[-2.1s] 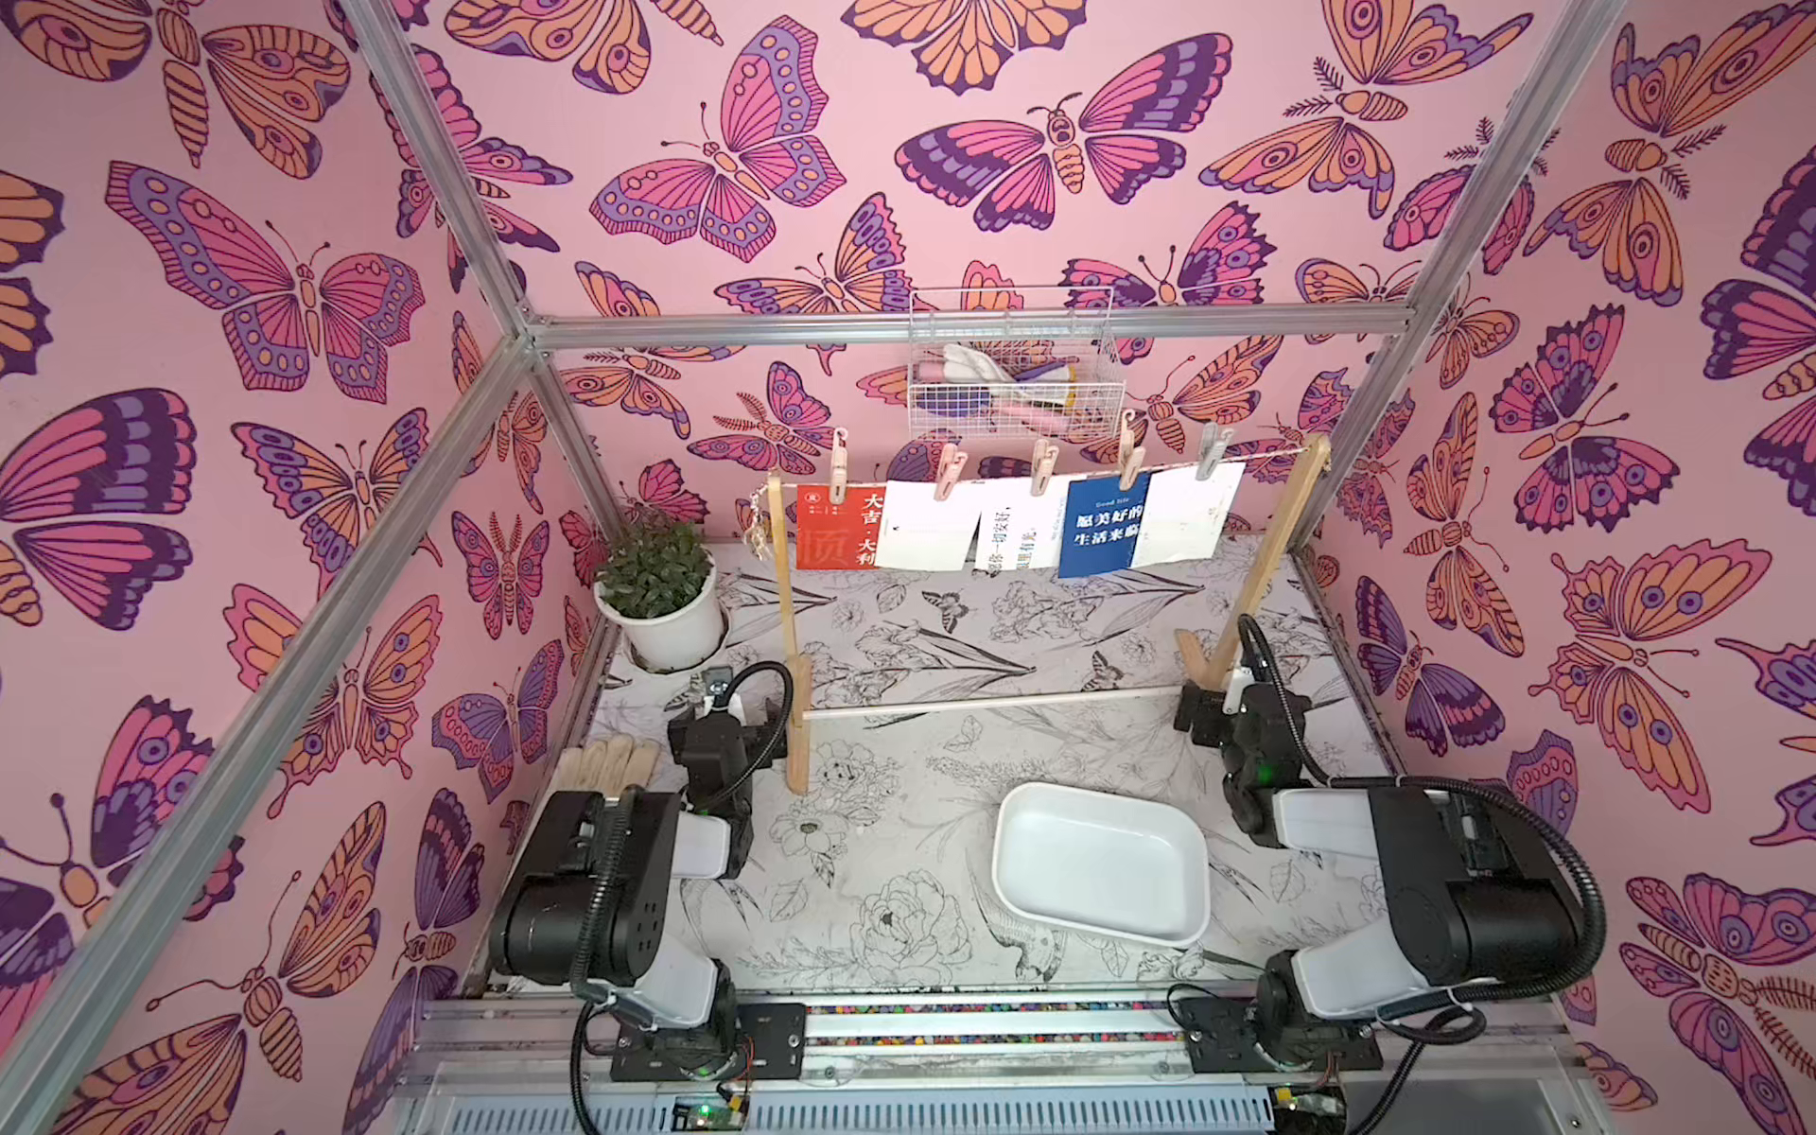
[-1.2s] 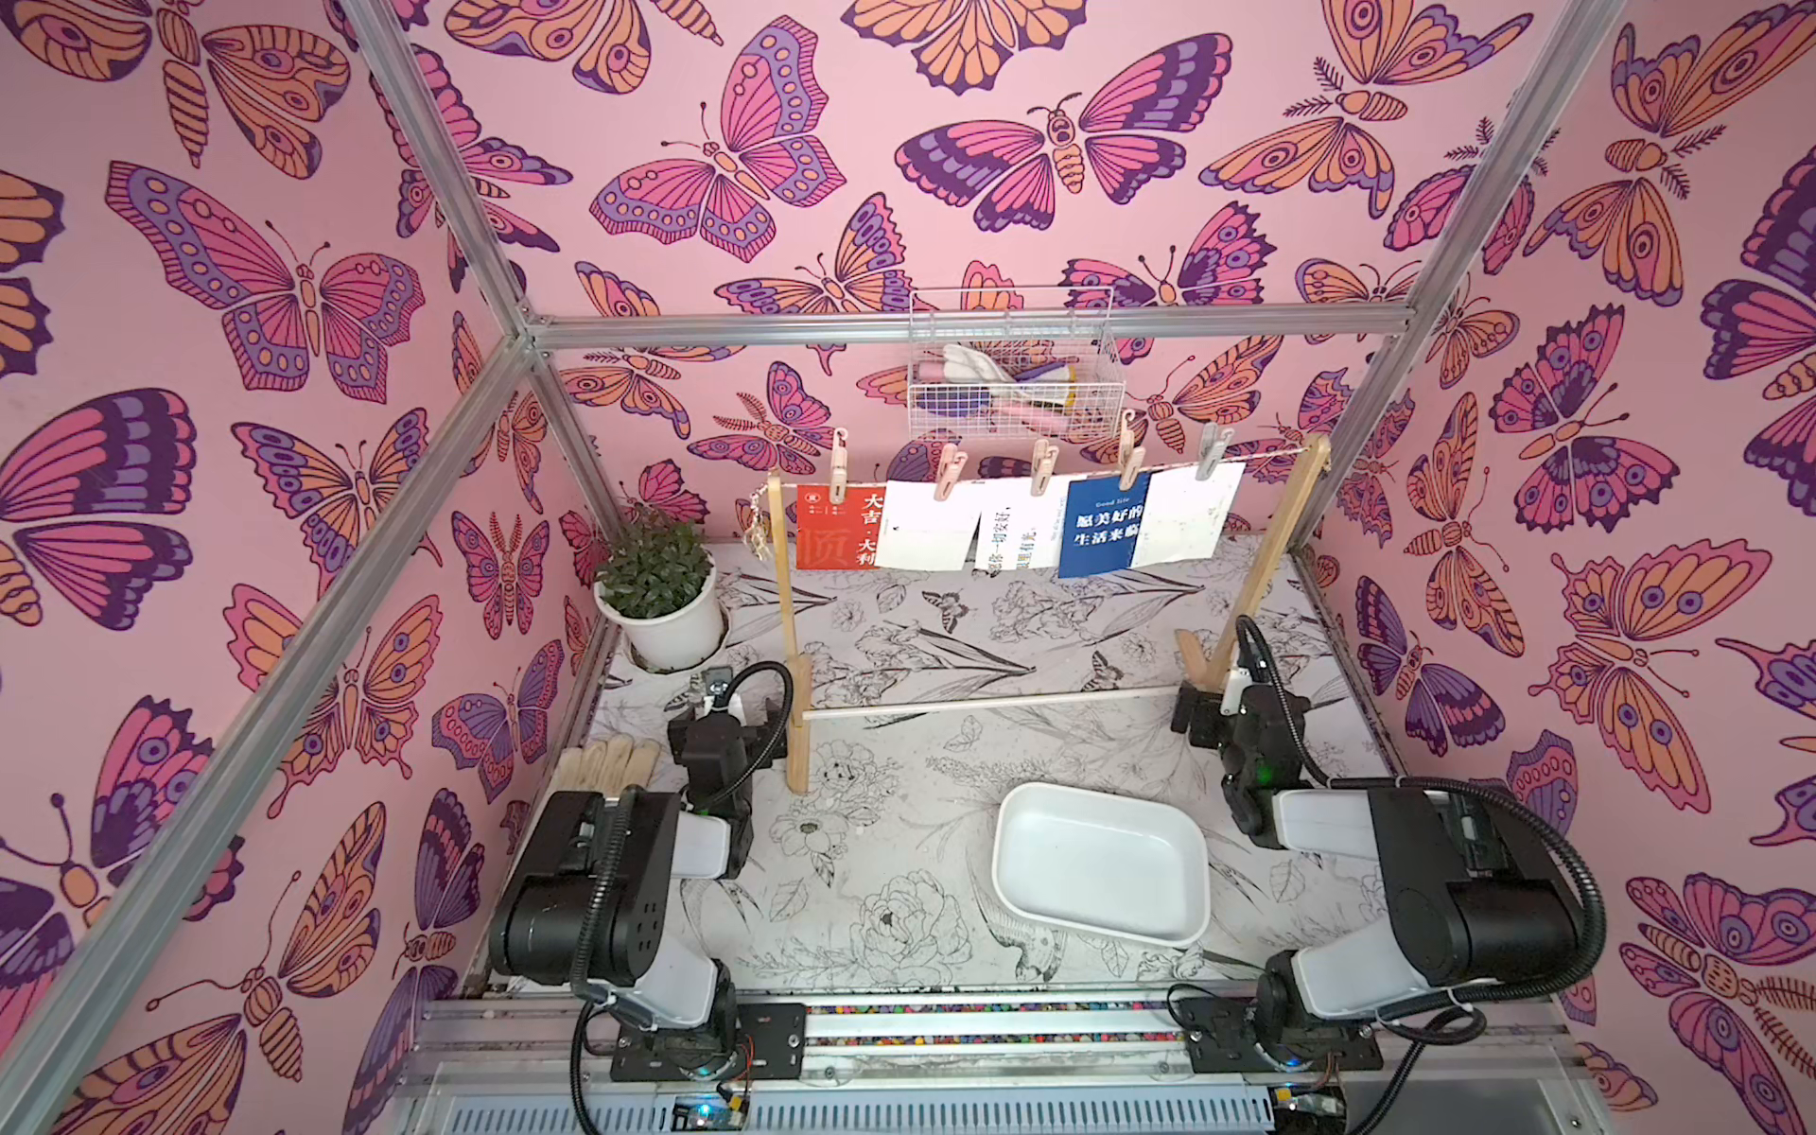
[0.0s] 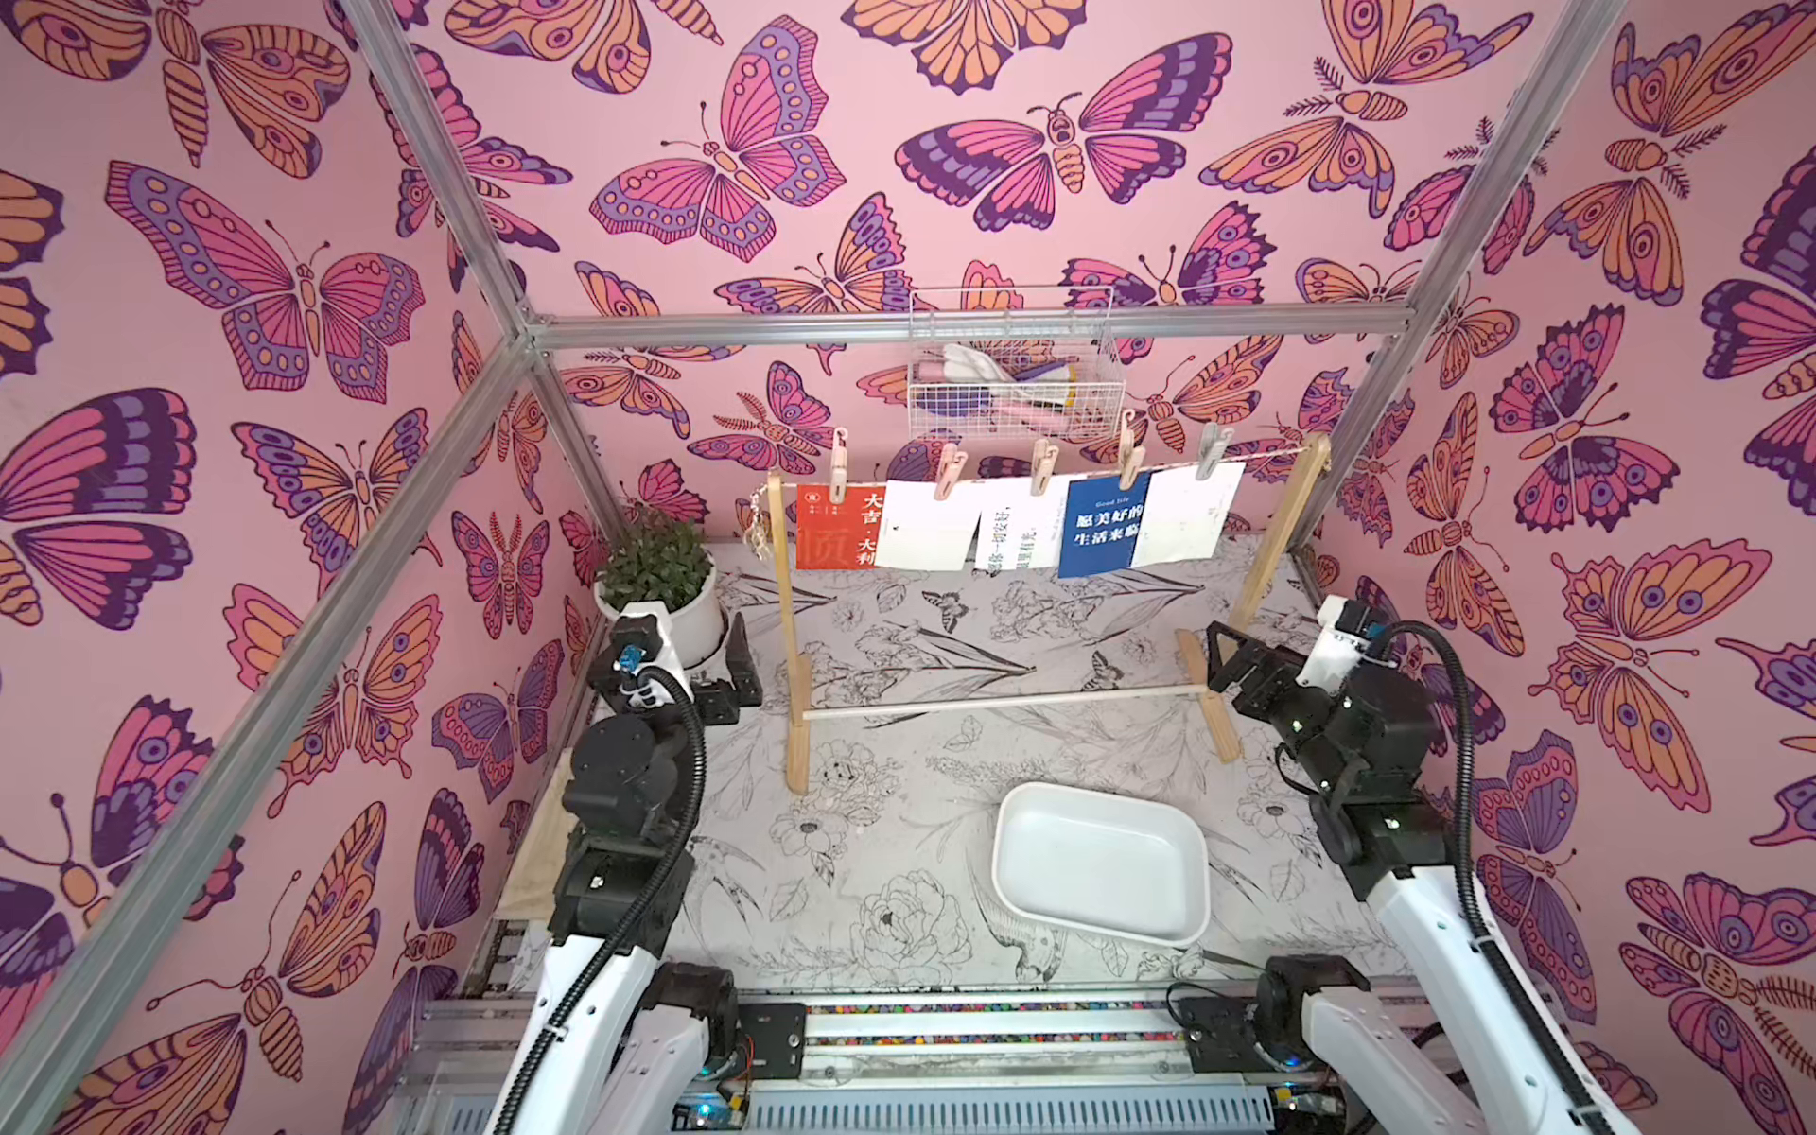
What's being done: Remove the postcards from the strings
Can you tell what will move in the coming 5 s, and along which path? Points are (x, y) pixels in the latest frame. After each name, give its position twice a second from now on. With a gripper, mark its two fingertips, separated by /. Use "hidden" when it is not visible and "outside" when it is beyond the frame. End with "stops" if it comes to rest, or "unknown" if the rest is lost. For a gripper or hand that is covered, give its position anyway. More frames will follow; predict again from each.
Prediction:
robot's left gripper: (643, 621)/(739, 615) (782, 606)/(846, 651) (834, 626)/(881, 653) (849, 610)/(887, 623) (853, 585)/(892, 600) (849, 566)/(885, 575) (841, 575)/(885, 602) (854, 596)/(899, 614) (810, 559)/(881, 602) (558, 480)/(661, 495) (655, 487)/(718, 515)
robot's right gripper: (1215, 626)/(1275, 650) (1171, 589)/(1210, 566) (975, 521)/(1009, 446) (937, 516)/(964, 443) (920, 502)/(945, 410) (870, 557)/(885, 466) (871, 552)/(893, 467) (872, 493)/(911, 400) (861, 532)/(884, 444) (882, 529)/(903, 444) (894, 488)/(911, 415)

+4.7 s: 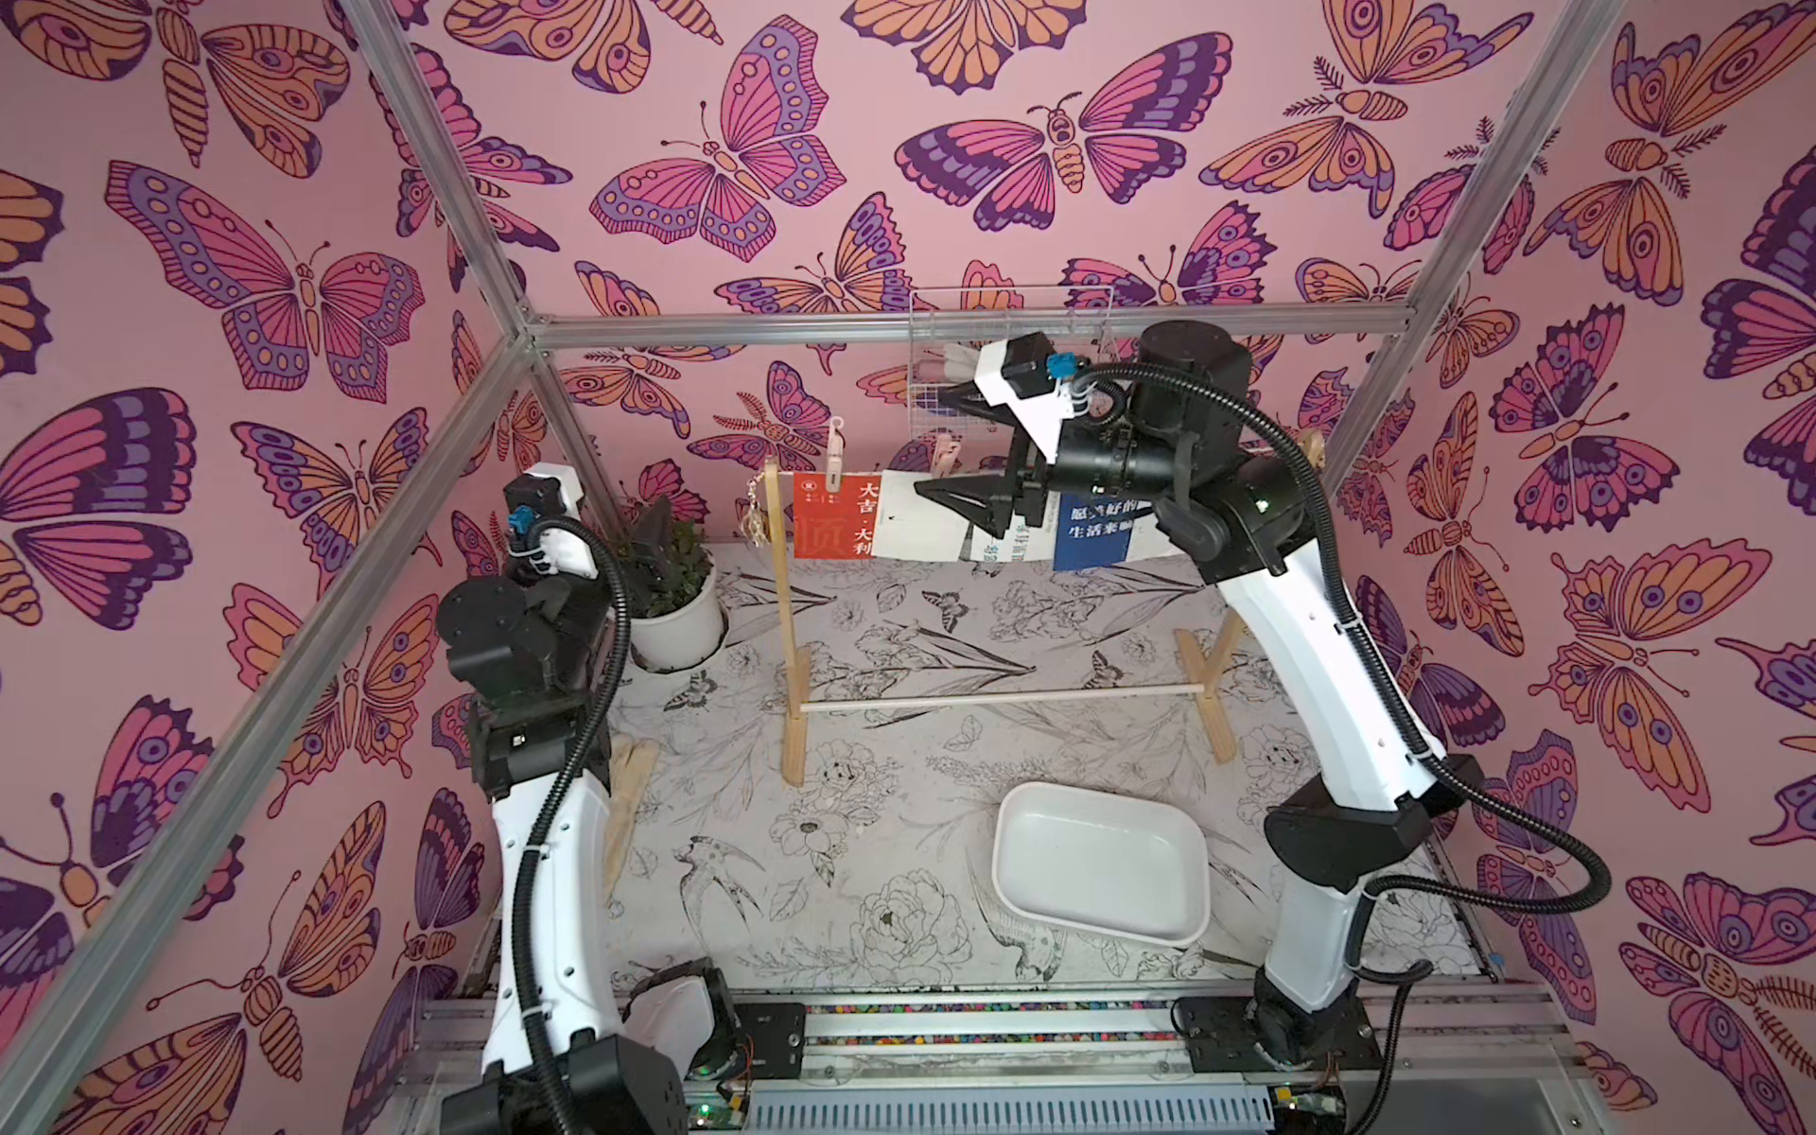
robot's left gripper: (586, 486)/(667, 499) (709, 503)/(763, 539) (866, 581)/(901, 623) (941, 593)/(972, 619) (942, 584)/(972, 608) (948, 563)/(977, 588) stops
robot's right gripper: (915, 486)/(937, 402) (879, 492)/(896, 425) (891, 486)/(912, 411) (960, 467)/(987, 396) (953, 474)/(979, 408) stops

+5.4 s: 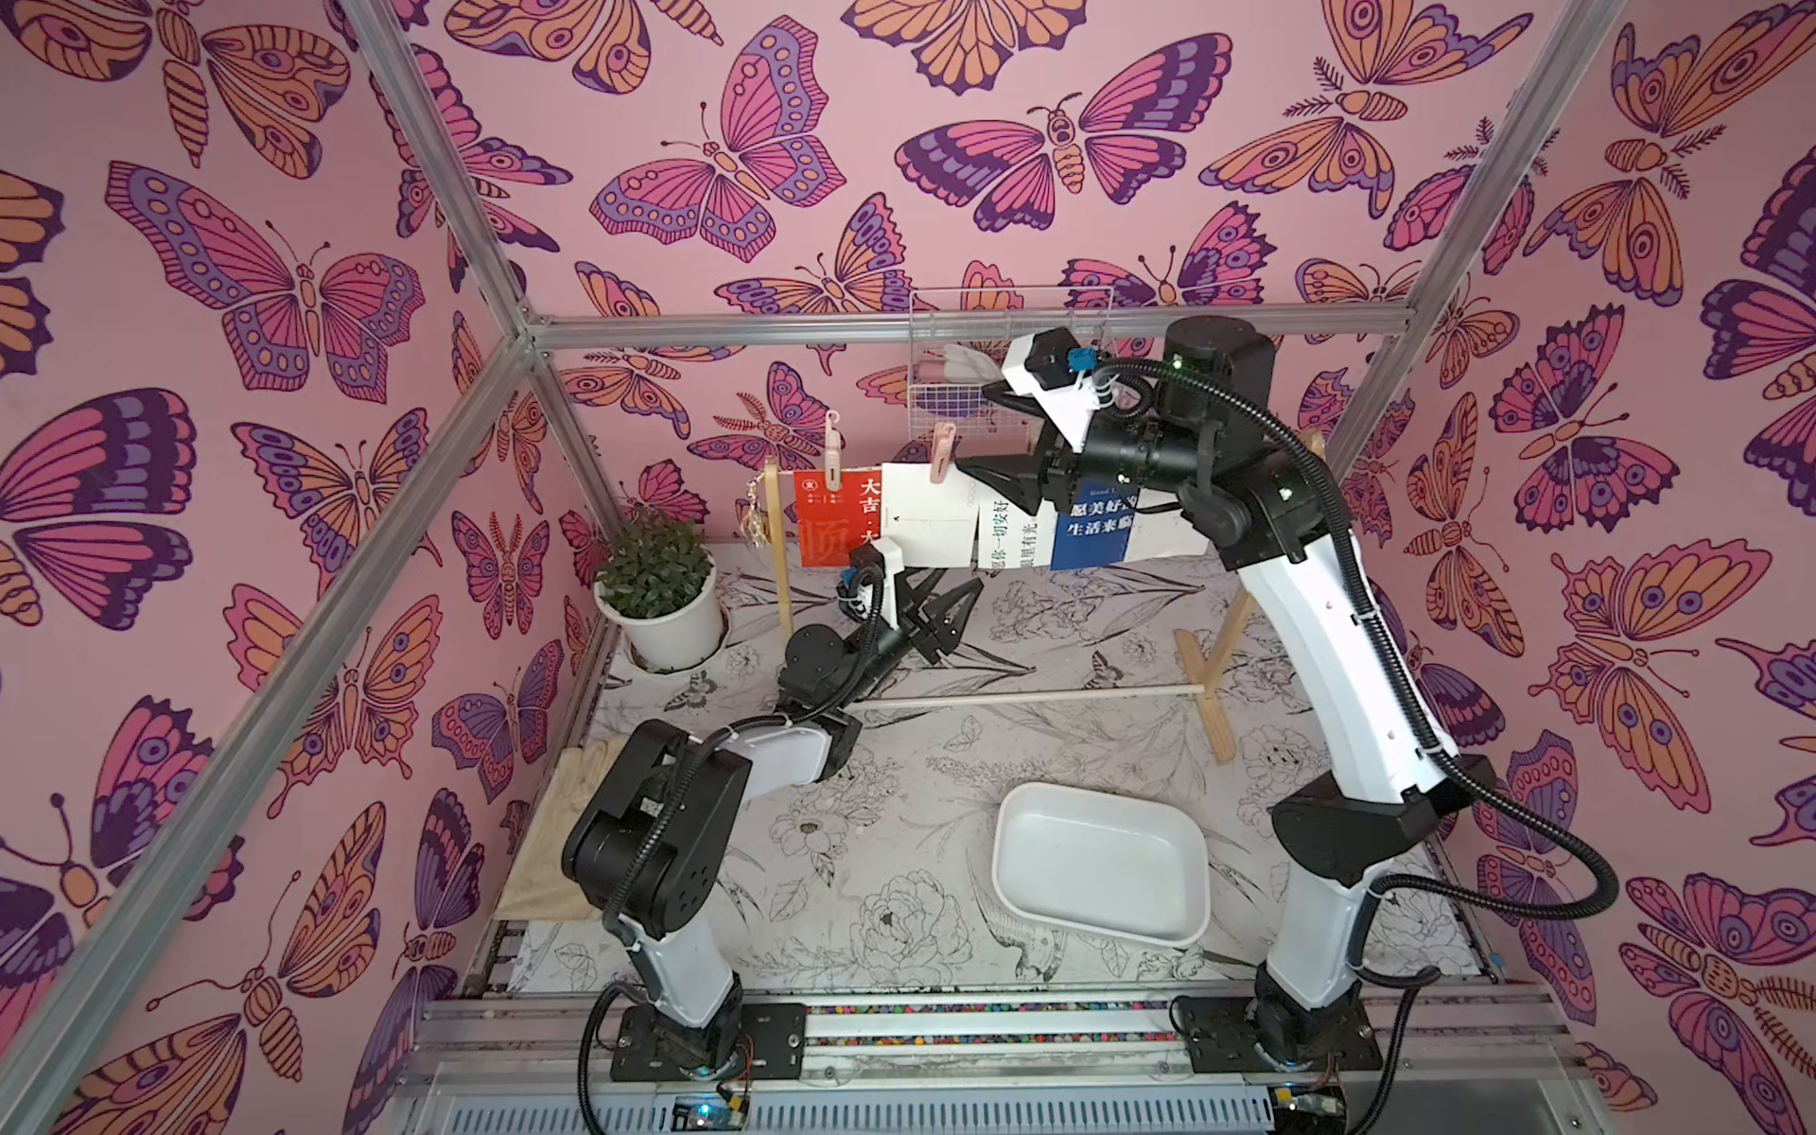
white postcard with grey writing: (1019, 519) (1029, 521) (1041, 525) (1045, 526) (1049, 527) (1053, 528) (1058, 525) (1058, 514) (1054, 501) stops
robot's right gripper: (957, 461)/(983, 395) (938, 469)/(962, 408) (926, 475)/(948, 413) (926, 477)/(948, 416) (925, 472)/(942, 427) (921, 478)/(945, 416) (915, 481)/(937, 424) (918, 470)/(931, 435) stops

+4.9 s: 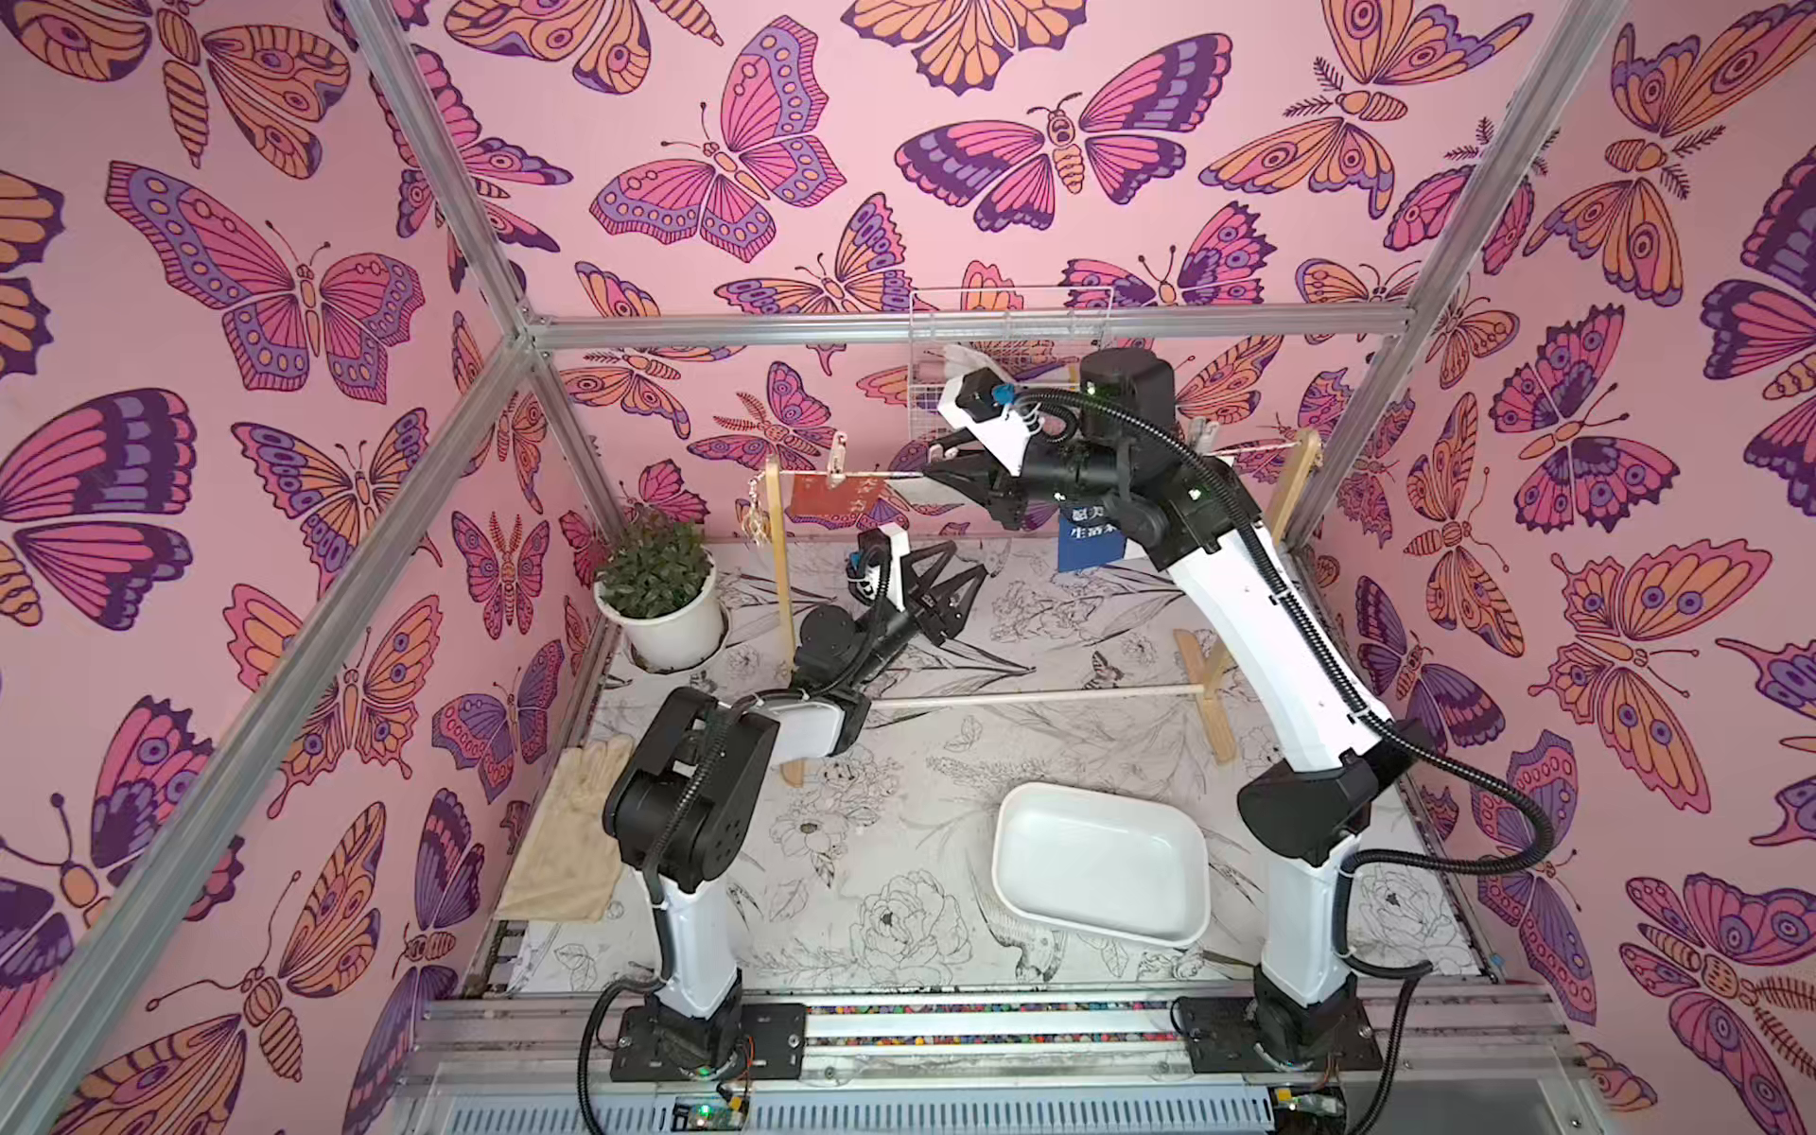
green postcard with white back: (931, 491) (931, 489) (931, 491) (932, 494) (935, 499) (942, 514) (948, 519) (959, 550) (1013, 641) (970, 772) (970, 772)
robot's left gripper: (957, 546)/(987, 569) (962, 546)/(992, 569) (967, 548)/(997, 571) (968, 549)/(997, 572) (967, 549)/(997, 574) (967, 547)/(997, 572) (968, 548)/(998, 573) (978, 560)/(1006, 585) (981, 588)/(1009, 612) stops

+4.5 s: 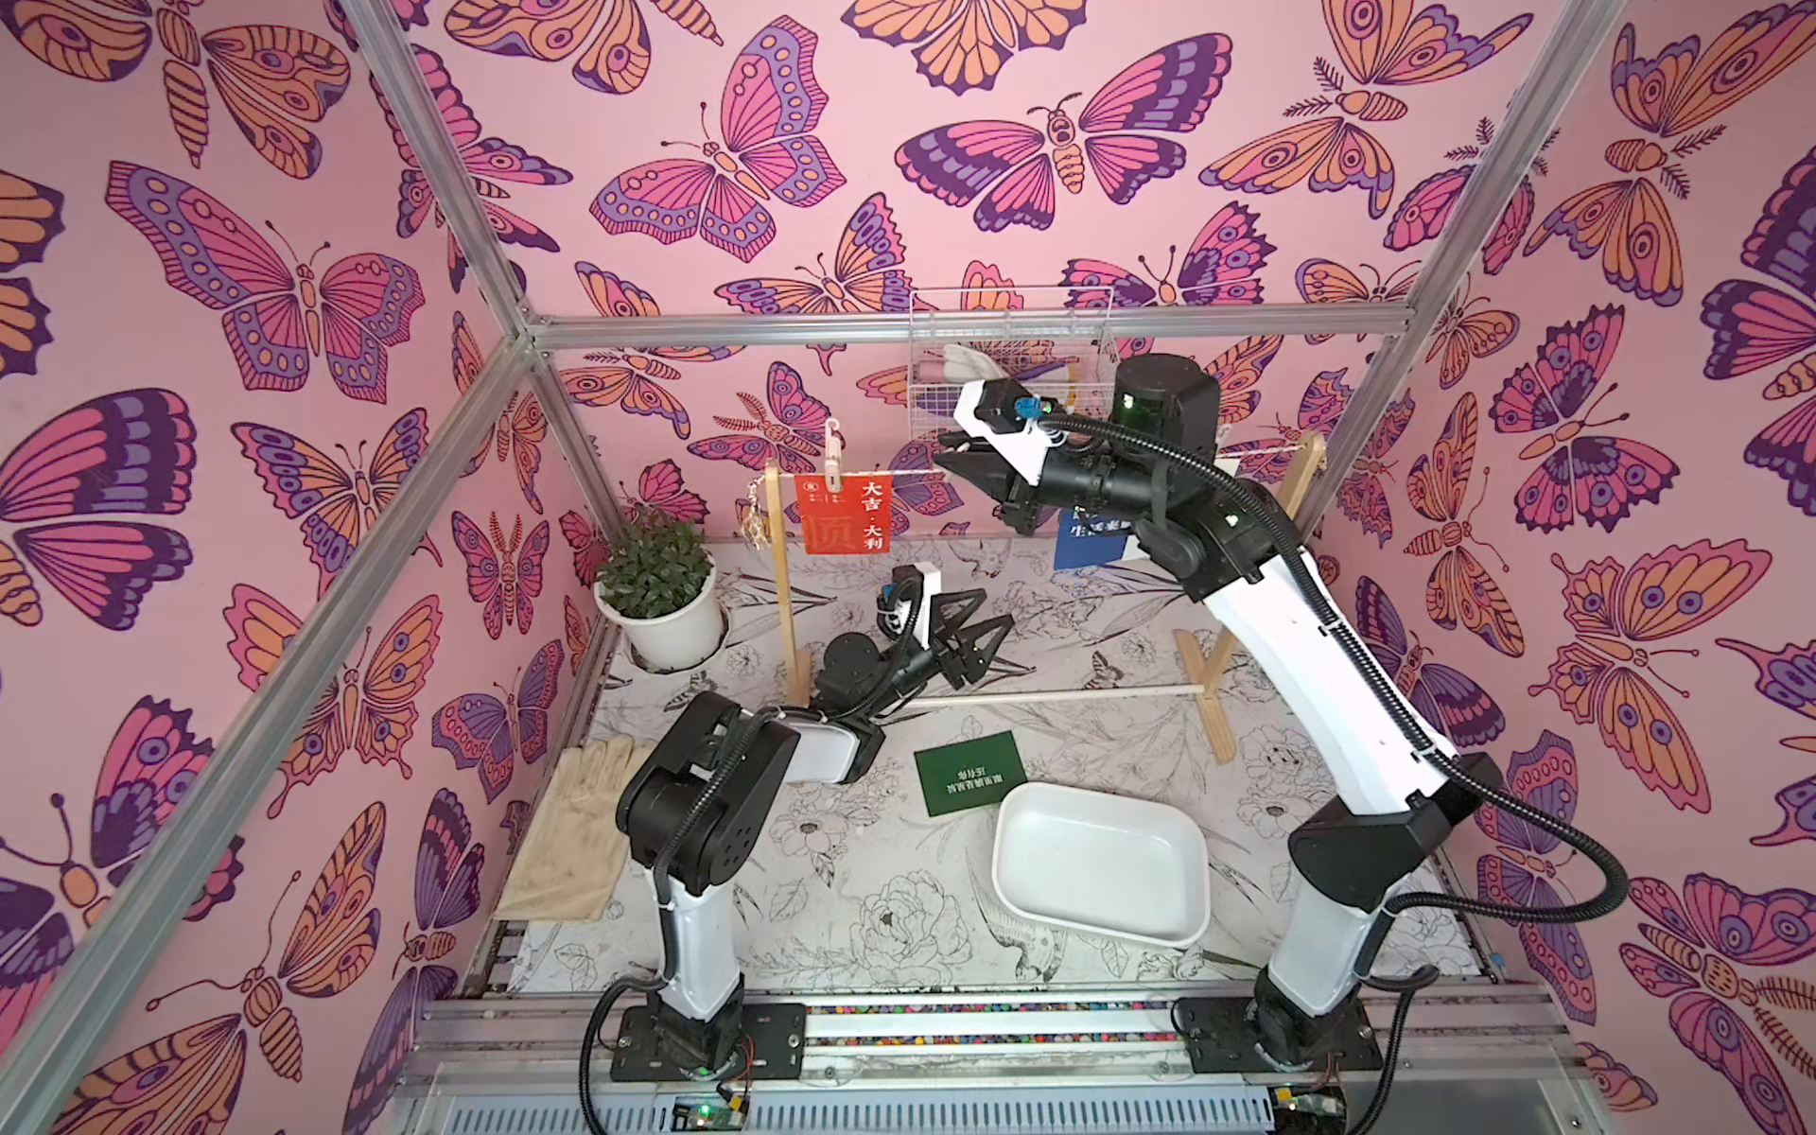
pink clothespin: (950, 448) (952, 441) (954, 433) (956, 426) (1023, 524) (1084, 670) (1090, 820) (1098, 868) stops
robot's left gripper: (987, 594)/(1014, 619) (987, 597)/(1013, 622) (986, 601)/(1013, 626) (987, 602)/(1014, 627) (978, 595)/(1009, 627) (976, 653)/(1011, 695) (927, 676)/(971, 706) (915, 689)/(968, 716) (887, 690)/(946, 707) (860, 701)/(925, 722) (859, 702)/(925, 723)
robot's right gripper: (936, 455)/(941, 442) (926, 461)/(931, 448) (928, 466)/(937, 456) (942, 430)/(952, 420) (967, 546)/(978, 535) (1075, 689)/(1086, 682) (1092, 810)/(1102, 805) (1078, 847)/(1111, 831) (1016, 753)/(1086, 723) (962, 761)/(1022, 736) (954, 758)/(1015, 746)

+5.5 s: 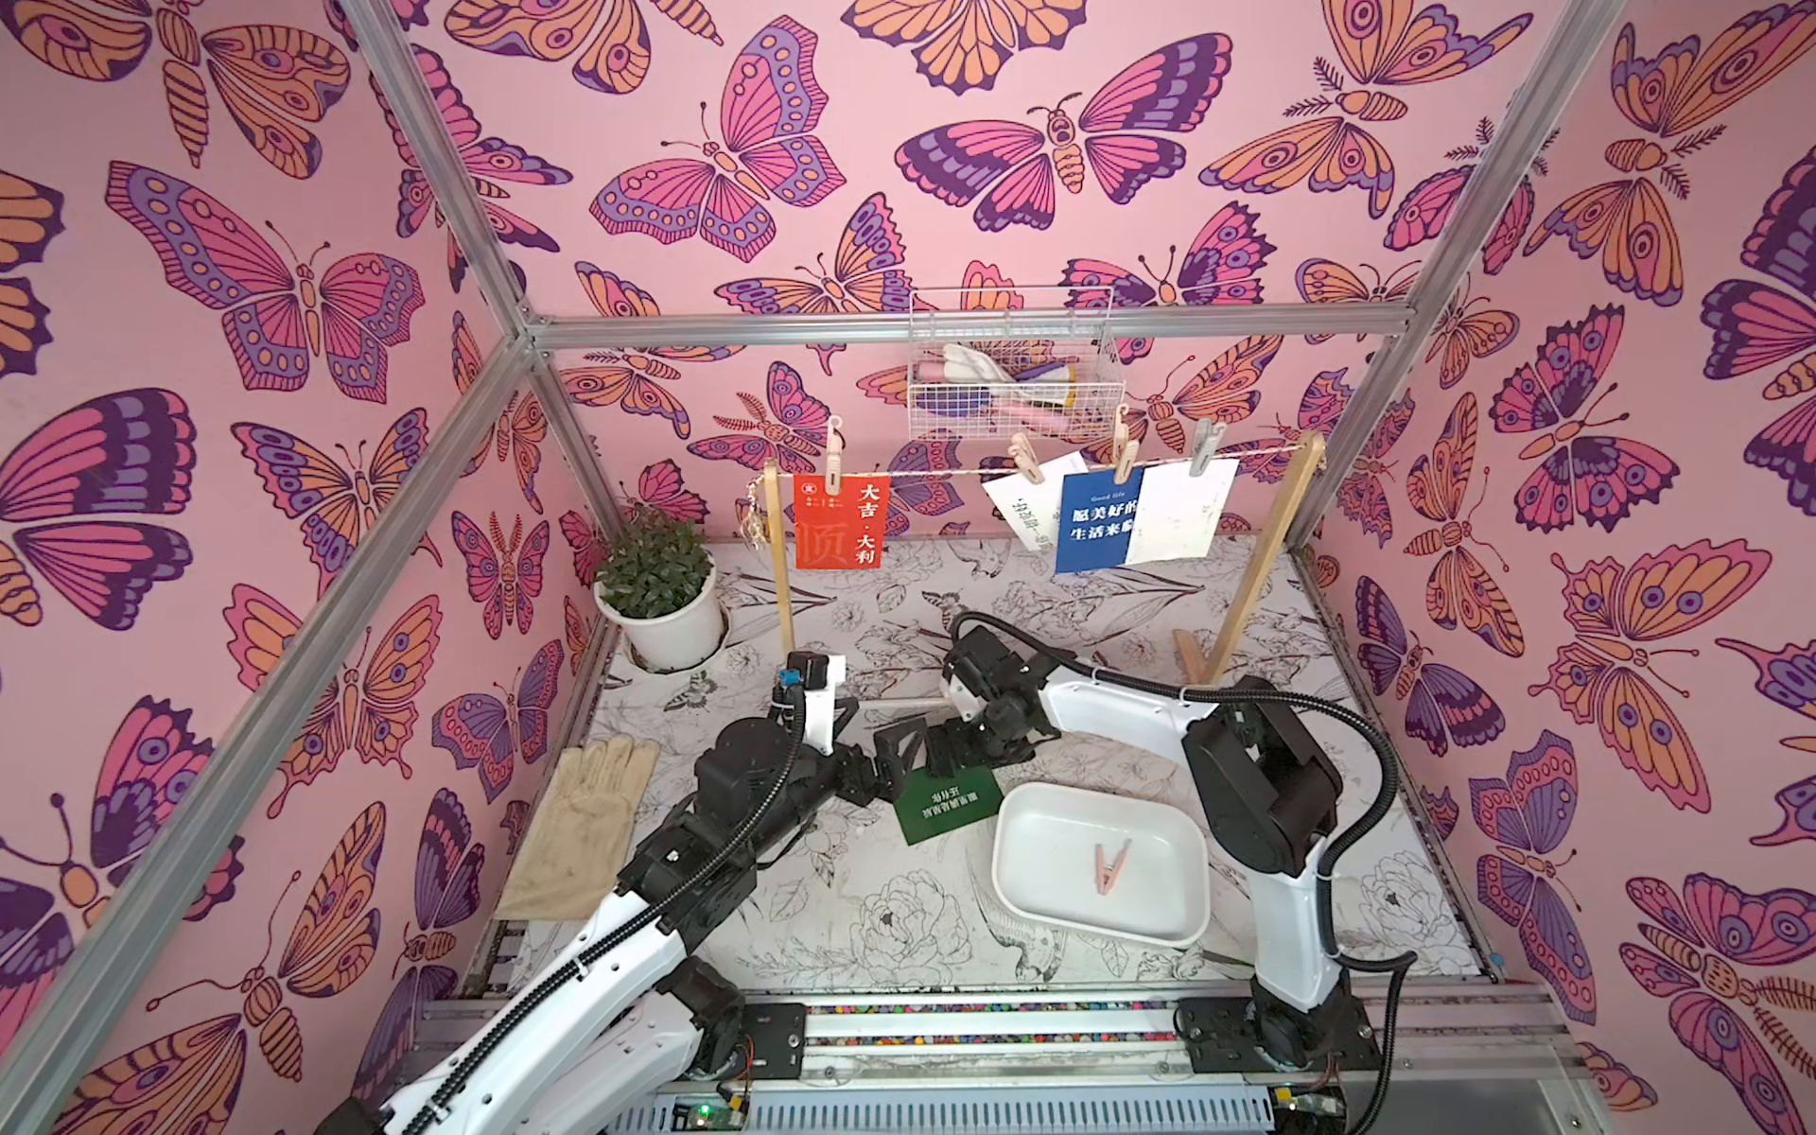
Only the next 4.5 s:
green postcard with white back: (945, 794) (912, 834) (894, 846) stops
robot's left gripper: (856, 701)/(923, 721) (845, 699)/(911, 721) (846, 700)/(911, 724) (940, 620)/(990, 675) (984, 611)/(1028, 652) (990, 592)/(1035, 628) (1003, 541)/(1038, 569) (1024, 530)/(1046, 552) (1036, 528)/(1044, 539) (1037, 529)/(1038, 531)
robot's right gripper: (930, 773)/(987, 761) (902, 829)/(958, 808) (897, 833)/(955, 806) (958, 696)/(1014, 656) (1094, 580)/(1159, 538) (1043, 516)/(1095, 460) (1016, 455)/(1054, 404) (1016, 460)/(1049, 403) (1007, 460)/(1042, 397) (1006, 453)/(1039, 386)

